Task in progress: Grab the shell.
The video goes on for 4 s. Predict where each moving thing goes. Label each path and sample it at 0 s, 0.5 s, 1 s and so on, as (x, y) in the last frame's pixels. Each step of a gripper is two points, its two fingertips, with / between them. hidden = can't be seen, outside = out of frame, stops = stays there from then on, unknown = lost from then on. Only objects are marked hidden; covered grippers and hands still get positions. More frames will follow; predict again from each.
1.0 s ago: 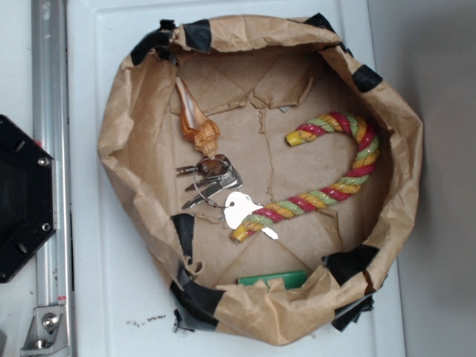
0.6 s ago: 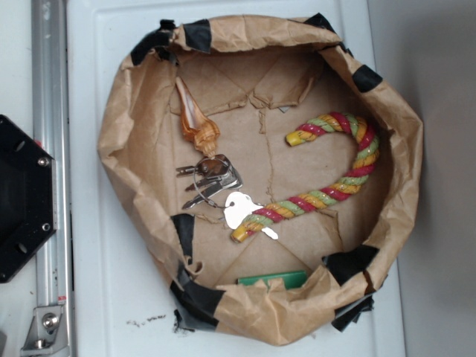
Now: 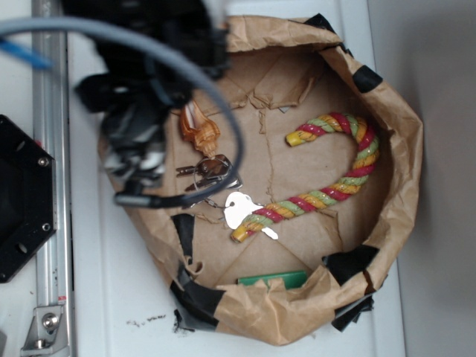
black robot gripper: (141, 175)/(165, 126) (189, 146)/(229, 116) (183, 137)/(219, 117) (182, 133)/(213, 118) (185, 132)/(208, 119) (186, 148)/(208, 136) (190, 154)/(213, 141) (206, 145)/(229, 131) (216, 140)/(238, 125)

